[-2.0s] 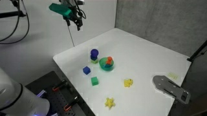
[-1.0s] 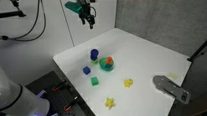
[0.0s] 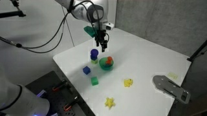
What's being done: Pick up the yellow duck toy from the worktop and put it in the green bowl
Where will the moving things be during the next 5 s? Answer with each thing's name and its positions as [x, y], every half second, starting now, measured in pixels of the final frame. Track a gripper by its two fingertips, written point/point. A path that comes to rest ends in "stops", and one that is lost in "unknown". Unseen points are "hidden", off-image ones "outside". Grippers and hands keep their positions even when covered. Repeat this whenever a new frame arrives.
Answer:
yellow duck toy: [128, 83] [128, 83] [128, 83] [128, 83] [128, 83] [128, 83] [128, 83] [128, 83] [128, 78] [128, 72] [127, 66]
gripper: [103, 52]/[98, 47] [103, 53]/[98, 48] [110, 53]/[106, 47] [120, 61]/[116, 53] [125, 71]/[123, 63] [127, 78]/[125, 70] [129, 84]/[127, 76] [128, 86]/[127, 79] [127, 86]/[126, 79] [127, 82]/[126, 78] [125, 70]/[125, 68]

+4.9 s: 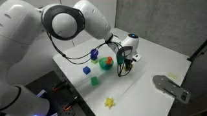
yellow duck toy: [128, 67] [117, 63] [106, 59] [104, 60] [104, 61] stops
gripper: [126, 72]/[126, 69] [115, 63]/[115, 62] [104, 63]/[104, 62] [102, 63]/[101, 62] [102, 63]/[102, 62] [104, 62]/[103, 61] [107, 61]/[104, 57] [112, 54]/[107, 48] [112, 50]/[107, 44] [111, 50]/[105, 44] [102, 39]/[95, 33]

